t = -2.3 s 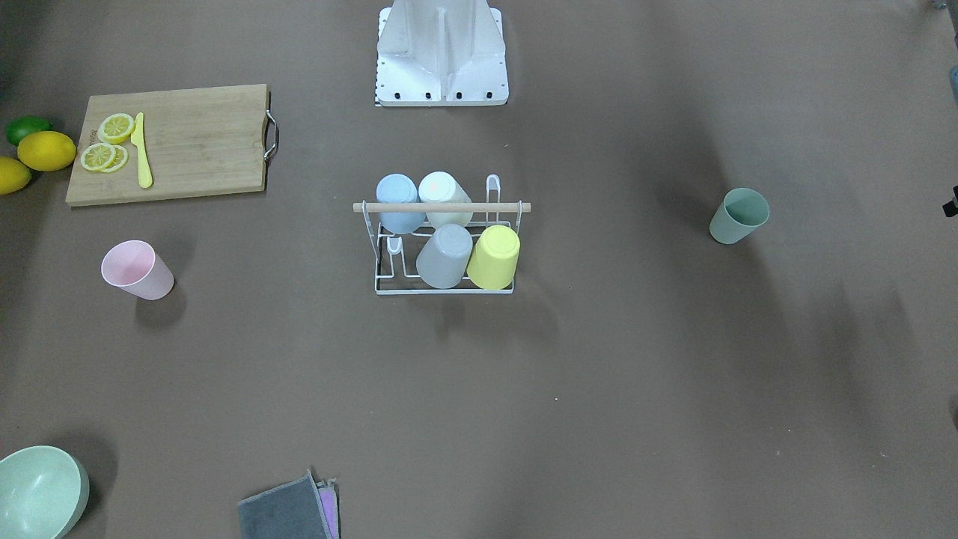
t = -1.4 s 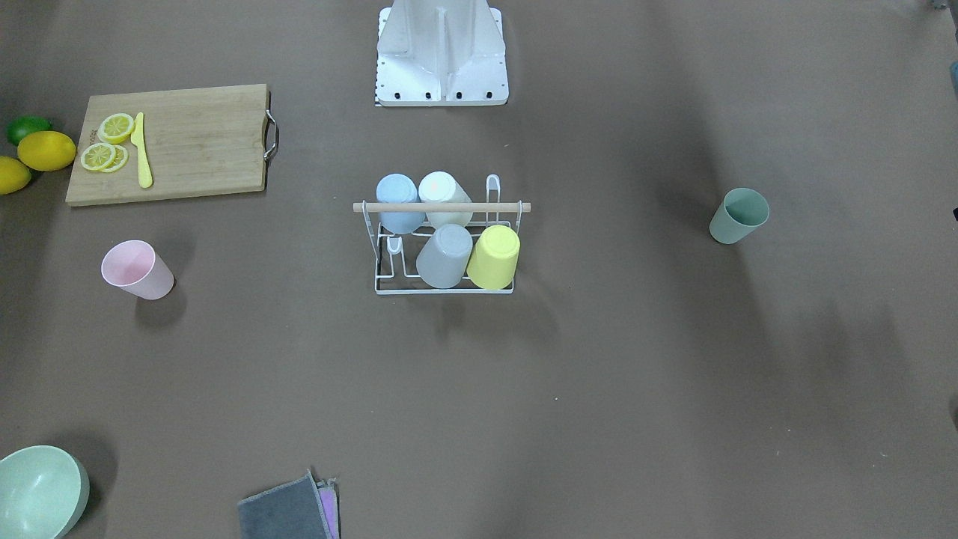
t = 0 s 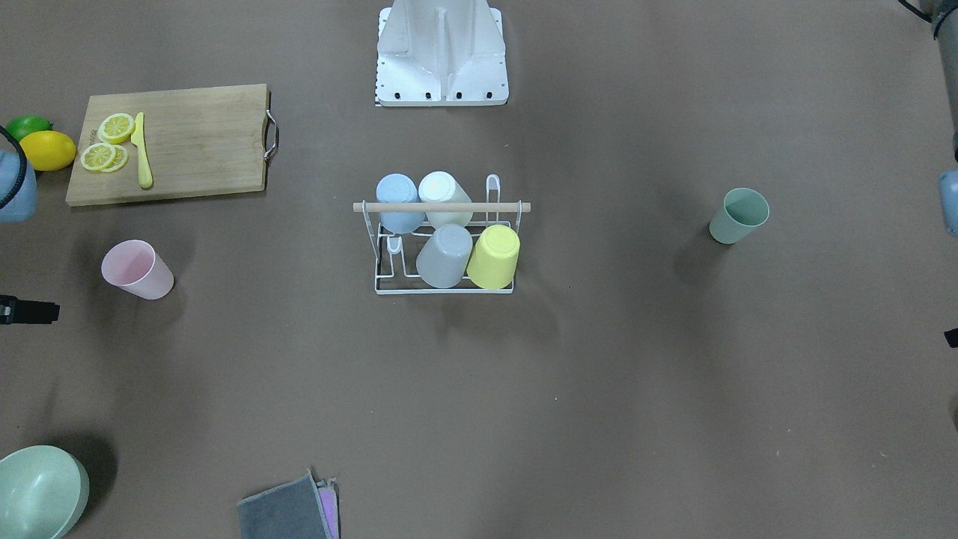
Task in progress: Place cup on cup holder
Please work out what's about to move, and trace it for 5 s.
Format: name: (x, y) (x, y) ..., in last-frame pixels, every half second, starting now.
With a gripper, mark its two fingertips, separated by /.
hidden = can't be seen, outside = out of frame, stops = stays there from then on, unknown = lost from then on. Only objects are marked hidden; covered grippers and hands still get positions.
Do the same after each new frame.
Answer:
pink cup: (138, 269) hidden hidden hidden hidden hidden hidden hidden hidden hidden (132, 296)
mint green cup: (739, 216) (739, 216) (739, 216) (739, 216) (739, 216) (739, 216) (739, 216) (753, 215) (768, 222) (772, 288) (776, 353)
robot's left gripper: outside/(934, 336) (920, 303)/(862, 318) (848, 276)/(794, 288) (800, 250)/(748, 258) (782, 232)/(730, 239) (768, 227)/(718, 232) (763, 218)/(715, 222) (754, 213)/(718, 217) (775, 237)/(740, 243) (805, 290)/(771, 296) (798, 362)/(761, 367)
robot's right gripper: (67, 322)/outside (112, 349)/(47, 344) (139, 343)/(76, 342) (149, 313)/(87, 318) (155, 294)/(94, 301) (164, 284)/(107, 291) (164, 279)/(115, 283) (162, 278)/(122, 280) (150, 288)/(109, 294) (149, 298)/(116, 319) (153, 286)/(141, 330)

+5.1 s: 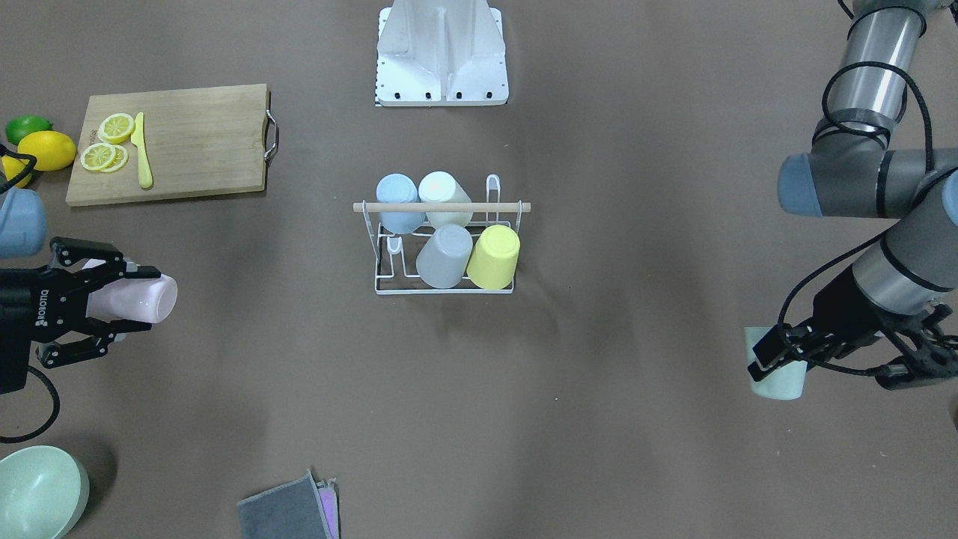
pink cup: (132, 296) (94, 255) (57, 213) (87, 203) (138, 203) (190, 204) (230, 225) (271, 244) (314, 247) (352, 230) (379, 221)
mint green cup: (777, 362) (727, 344) (677, 326) (622, 278) (565, 220) (508, 163) (502, 164) (501, 169) (503, 175) stops
robot's left gripper: (794, 370)/(756, 374) (756, 392)/(713, 386) (682, 347)/(634, 320) (604, 258)/(557, 216) (529, 205)/(489, 167) (516, 187)/(480, 153) (513, 191)/(477, 161) (510, 193)/(476, 164) (514, 201)/(479, 174) (514, 203)/(479, 177) (524, 203)/(477, 171)
robot's right gripper: (153, 278)/(144, 324) (100, 195)/(115, 251) (43, 165)/(69, 220) (66, 166)/(88, 209) (129, 160)/(146, 192) (174, 168)/(188, 197) (223, 195)/(239, 228) (266, 212)/(284, 248) (308, 211)/(330, 247) (352, 196)/(378, 229) (373, 184)/(400, 215)

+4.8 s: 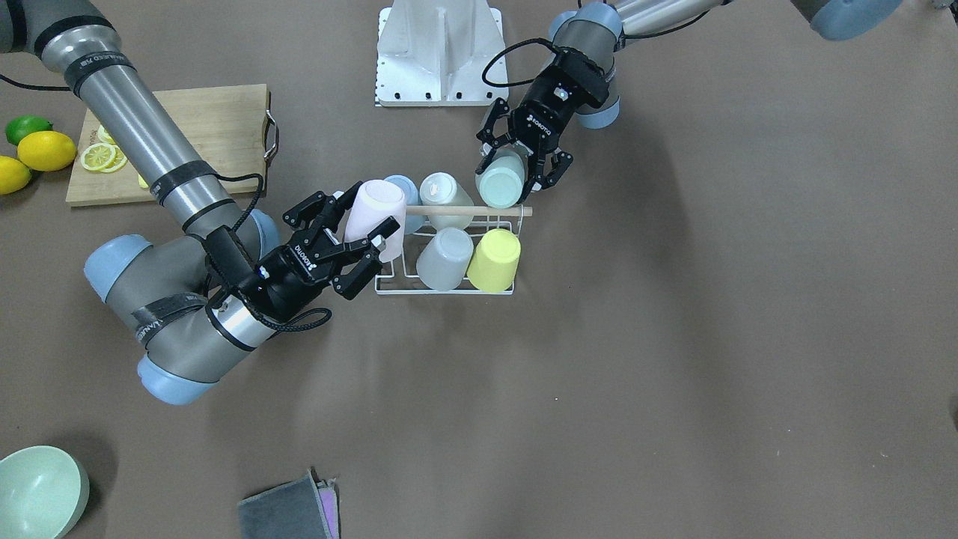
pink cup: (374, 220) (385, 221) (396, 222) (404, 226) (405, 241) stops
robot's left gripper: (515, 203)/(479, 177) (527, 202)/(478, 168) (539, 197)/(487, 159) (612, 230)/(549, 191) (737, 306)/(660, 279) (892, 379)/(816, 385) outside/(952, 380) outside outside outside outside
robot's right gripper: (366, 188)/(392, 220) (380, 183)/(407, 214) (388, 180)/(416, 211) (385, 178)/(421, 217) (359, 192)/(395, 242) (302, 190)/(340, 252) (219, 175)/(272, 234) (173, 220)/(213, 234) (221, 215)/(213, 200) (152, 177)/(112, 167) (57, 145)/(1, 157)

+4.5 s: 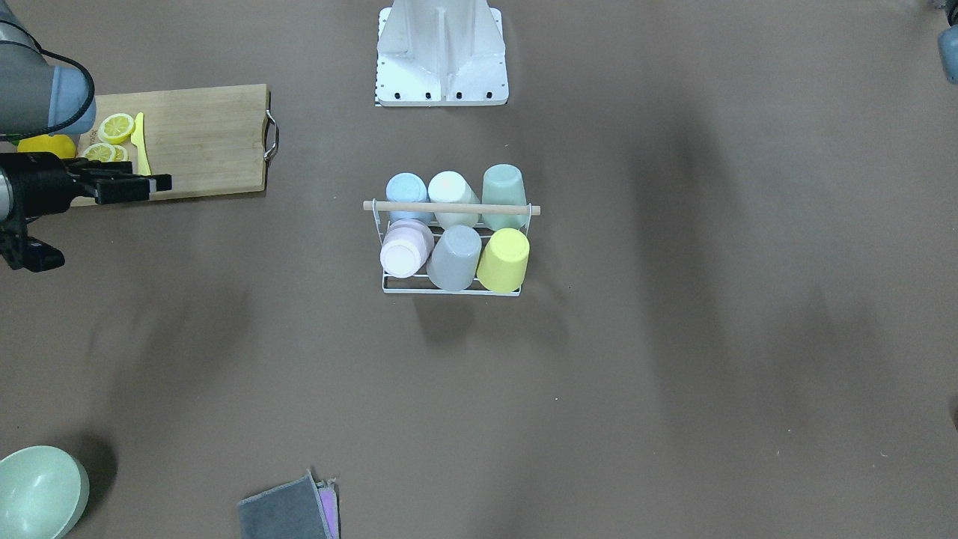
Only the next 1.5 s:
robot's right gripper: (151, 177)/(111, 167) (56, 145)/(0, 157) outside outside

